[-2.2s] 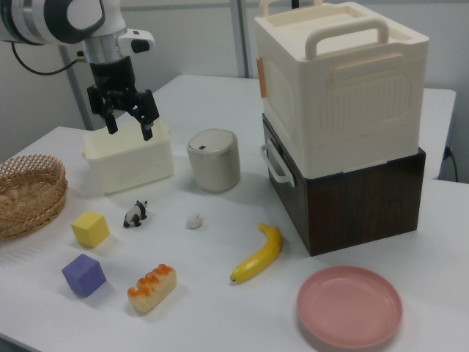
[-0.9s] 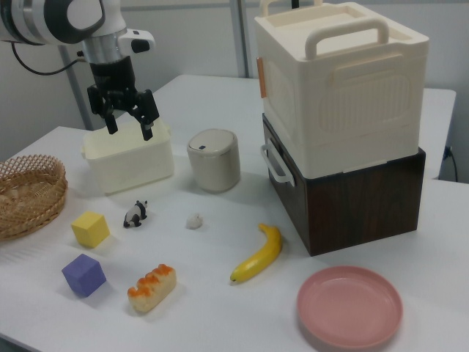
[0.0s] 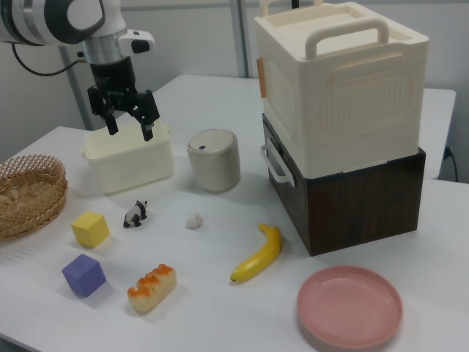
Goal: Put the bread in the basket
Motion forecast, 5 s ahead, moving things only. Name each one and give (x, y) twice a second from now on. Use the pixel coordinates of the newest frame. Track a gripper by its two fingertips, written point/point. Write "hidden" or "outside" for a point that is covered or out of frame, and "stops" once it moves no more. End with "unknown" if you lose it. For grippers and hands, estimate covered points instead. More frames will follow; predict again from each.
gripper: (146, 139)/(114, 134) (150, 142)/(118, 137) (153, 143)/(121, 138) (155, 143)/(124, 139) (158, 144)/(127, 139) (158, 141)/(127, 136) (132, 144)/(99, 138) (102, 160)/(67, 154) (94, 166)/(58, 159) (100, 162)/(64, 154) (115, 183)/(76, 175)

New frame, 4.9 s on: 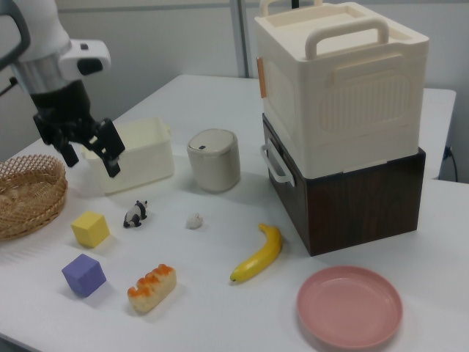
bread with orange topping: (152, 289) (152, 289) (152, 289) (152, 289) (152, 289) (152, 289) (152, 289) (151, 289) (150, 288) (150, 287) (145, 261)
gripper: (113, 171)/(75, 162) (131, 204)/(92, 195) (157, 231)/(121, 222) (162, 251)/(128, 243) (168, 263)/(134, 254) (169, 275)/(136, 265) (169, 281)/(137, 272) (170, 284)/(141, 278) (167, 288)/(149, 284) (167, 288)/(148, 283) (166, 273)/(148, 269)

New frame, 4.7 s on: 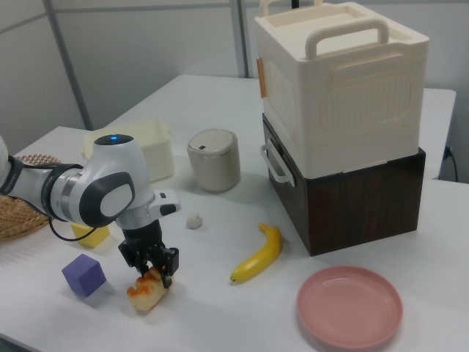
bread with orange topping: (150, 287) (142, 247) (133, 206) (125, 190) (107, 180) (81, 171) (56, 161) hidden hidden hidden hidden
gripper: (167, 286)/(148, 281) (165, 263)/(146, 260) (151, 208)/(131, 206) (144, 184)/(124, 182) (140, 178)/(120, 176) (127, 170)/(106, 170) (89, 157)/(68, 159) (23, 157)/(0, 161) outside outside outside

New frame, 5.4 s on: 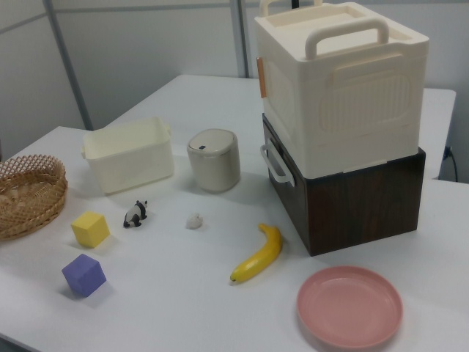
gripper: outside outside (7, 193)/outside (13, 195)/outside (10, 190)/outside outside outside outside (54, 122)/(20, 121) (105, 136)/(74, 132) (146, 141)/(116, 135)

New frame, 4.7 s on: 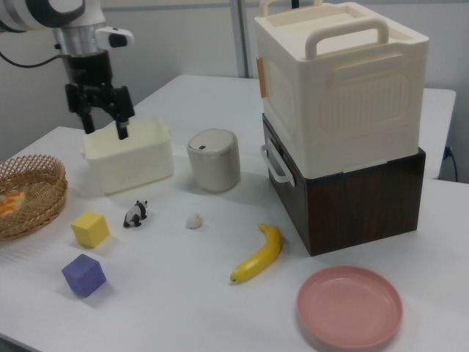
gripper: (121, 138)/(90, 133) (153, 144)/(123, 137) (159, 147)/(128, 141) (156, 147)/(124, 142) (161, 149)/(127, 145) (163, 150)/(130, 145) stops

